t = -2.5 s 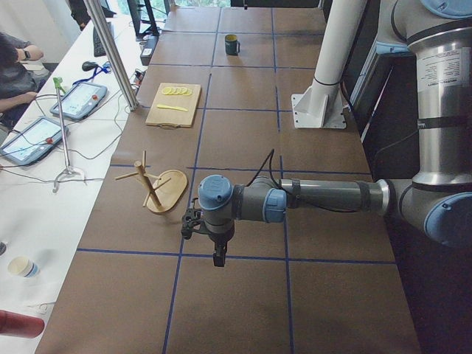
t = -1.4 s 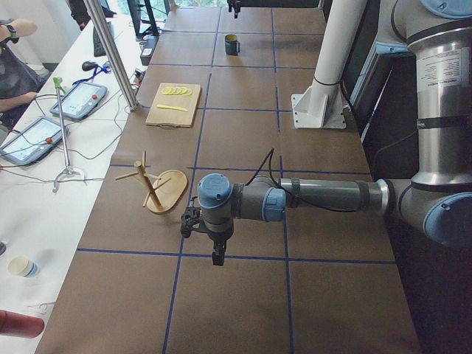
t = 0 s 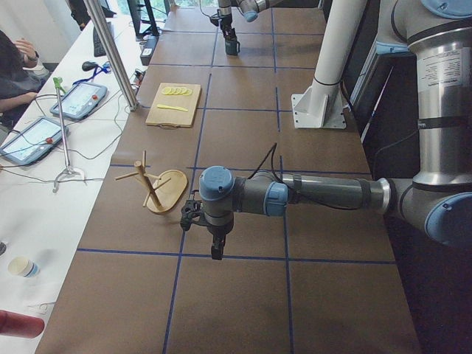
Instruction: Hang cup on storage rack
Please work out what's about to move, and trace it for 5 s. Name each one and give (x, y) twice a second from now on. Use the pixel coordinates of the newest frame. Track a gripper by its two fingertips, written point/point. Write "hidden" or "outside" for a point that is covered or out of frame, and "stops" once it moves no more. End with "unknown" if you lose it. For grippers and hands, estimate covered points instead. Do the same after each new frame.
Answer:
dark teal cup with yellow interior: (232, 45) (230, 45) (228, 44) (222, 49) (217, 54) (227, 80) (234, 98) (236, 101) (238, 104) stops
robot's left gripper: (220, 256)/(224, 230) (220, 256)/(224, 230) (220, 256)/(224, 230) (220, 256)/(224, 230) (219, 255)/(224, 229) (219, 255)/(224, 229) (220, 254)/(224, 229) (220, 254)/(225, 228) (220, 254)/(225, 228) (220, 254)/(224, 229) (210, 247)/(217, 222)
robot's right gripper: (233, 42)/(226, 36) (230, 44)/(226, 41) (226, 41)/(225, 41) (216, 39)/(216, 39) (215, 52)/(215, 51) (228, 77)/(227, 76) (236, 96)/(235, 95) (238, 99)/(237, 96) (234, 85)/(231, 76) (215, 56)/(213, 48) (208, 34)/(204, 26)

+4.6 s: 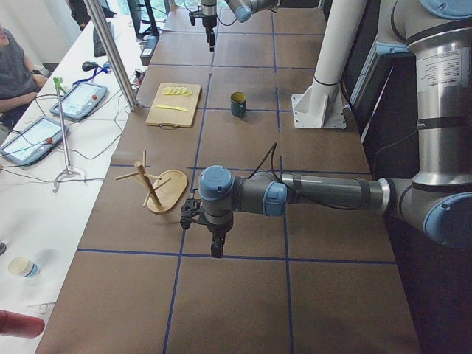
robot's left gripper: (219, 254)/(224, 228) (205, 243)/(213, 219) (196, 235)/(207, 212) (182, 193)/(200, 177) (196, 150)/(215, 140) (205, 126)/(223, 119) (223, 114)/(239, 109) (232, 112)/(247, 107) (235, 113)/(250, 108) (238, 113)/(249, 109) (238, 109)/(241, 108)
robot's right gripper: (212, 50)/(209, 42) (209, 28)/(205, 20) (224, 9)/(219, 3) (234, 2)/outside (234, 1)/outside stops

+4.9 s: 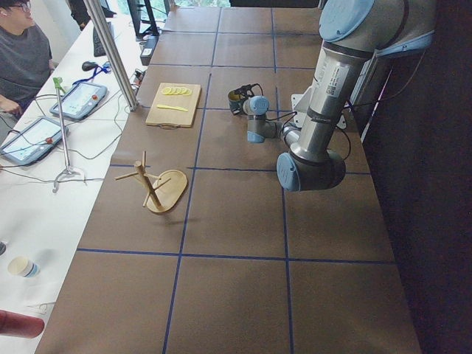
dark teal cup with yellow interior: (237, 102) (222, 95) (207, 89) (192, 87) (175, 90) (158, 97) (150, 108) (147, 122) (144, 135) (145, 144) (147, 151)
robot's left gripper: (239, 110)/(242, 109) (229, 102)/(231, 100) (216, 97)/(217, 93) (203, 90)/(202, 85) (182, 82)/(179, 79) (164, 86)/(161, 84) (157, 106)/(153, 105) (156, 121)/(152, 120) (154, 131)/(151, 130) (155, 138)/(151, 138) (157, 149)/(153, 148)

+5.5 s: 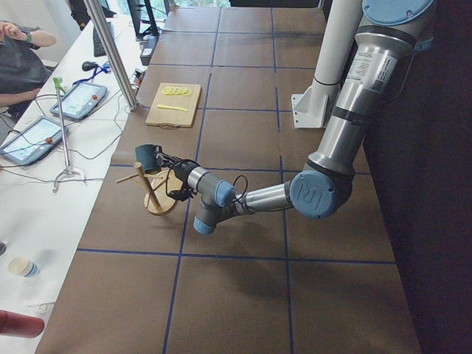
robot's left gripper: (159, 153)/(154, 153) (166, 156)/(151, 154) (175, 156)/(159, 154) (194, 153)/(182, 145) (195, 161)/(193, 142) (187, 182)/(194, 159) (169, 208)/(184, 188) (138, 245)/(160, 235) (124, 285)/(149, 275) (180, 305)/(191, 279) (206, 265)/(204, 239)

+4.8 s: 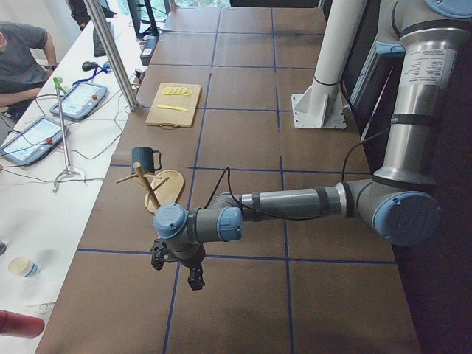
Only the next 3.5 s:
robot's left gripper: (200, 287)/(202, 260) (206, 253)/(204, 227) (205, 255)/(208, 229) (209, 260)/(215, 234) stops

